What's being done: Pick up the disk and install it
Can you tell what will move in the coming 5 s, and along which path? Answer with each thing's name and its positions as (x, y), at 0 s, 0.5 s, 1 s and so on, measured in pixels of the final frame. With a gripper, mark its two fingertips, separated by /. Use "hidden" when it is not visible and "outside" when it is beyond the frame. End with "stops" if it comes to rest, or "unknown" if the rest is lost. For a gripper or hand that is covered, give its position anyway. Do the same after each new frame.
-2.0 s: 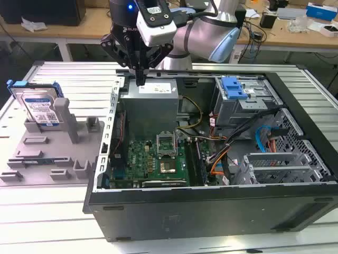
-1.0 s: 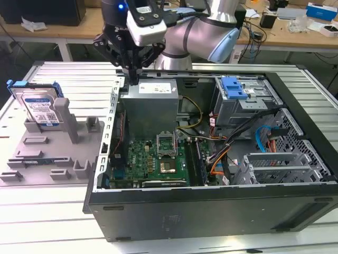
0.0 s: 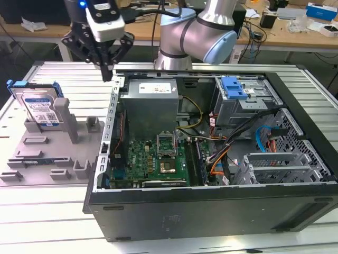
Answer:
gripper: (106, 79)/(105, 79) (97, 78)/(97, 78) (88, 76)/(88, 76) (78, 74)/(78, 74) (70, 72)/(70, 72) (58, 70)/(57, 70) (51, 68)/(51, 68) stops

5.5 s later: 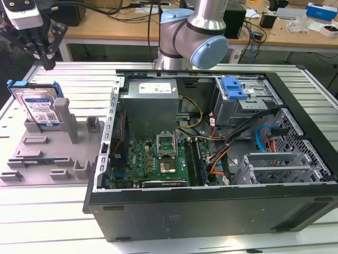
gripper: (49, 68)/(49, 68) (49, 68)/(48, 68) (48, 68)/(48, 68) (48, 68)/(48, 68) (47, 68)/(47, 68) (47, 68)/(47, 68) (47, 68)/(46, 68) (46, 68)/(46, 68) (48, 67)/(43, 70) (52, 64)/(37, 72) (53, 63)/(35, 73)

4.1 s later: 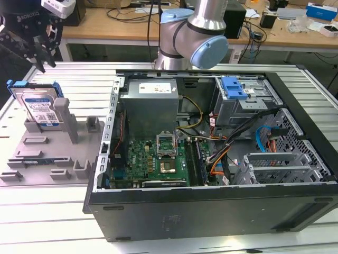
gripper: (49, 67)/(42, 70) (53, 63)/(36, 72) (53, 63)/(35, 73) (51, 64)/(34, 75) (50, 65)/(34, 76) (50, 65)/(35, 76) (50, 65)/(37, 76) (50, 66)/(38, 77) (50, 66)/(39, 78) (50, 66)/(39, 78) (47, 66)/(37, 78)

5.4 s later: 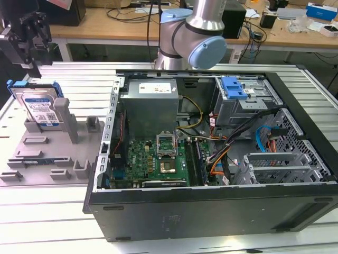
gripper: (46, 65)/(35, 77) (43, 65)/(33, 77) (39, 66)/(29, 77) (36, 66)/(26, 78) (33, 67)/(24, 79) (31, 67)/(21, 79) (28, 68)/(19, 80) (27, 69)/(18, 81) (26, 71)/(17, 82) (26, 72)/(17, 84) (26, 74)/(17, 86)

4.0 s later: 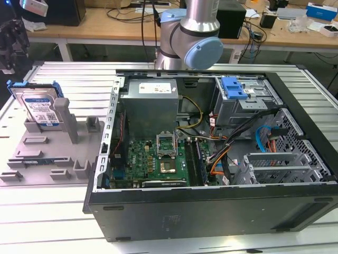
gripper: (26, 71)/(17, 82) (26, 72)/(17, 84) (26, 74)/(17, 86) (26, 75)/(18, 87) (27, 77)/(18, 89) (27, 78)/(18, 90) (27, 79)/(18, 91) (27, 80)/(18, 92) (27, 81)/(18, 92) stops

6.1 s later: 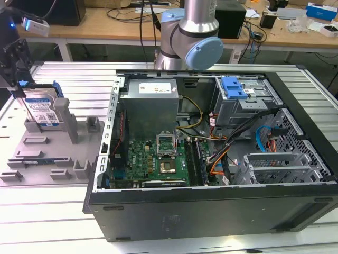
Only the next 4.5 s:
gripper: (29, 85)/(21, 97) (29, 86)/(21, 98) (30, 88)/(22, 100) (29, 90)/(23, 100) (29, 91)/(24, 100) stops

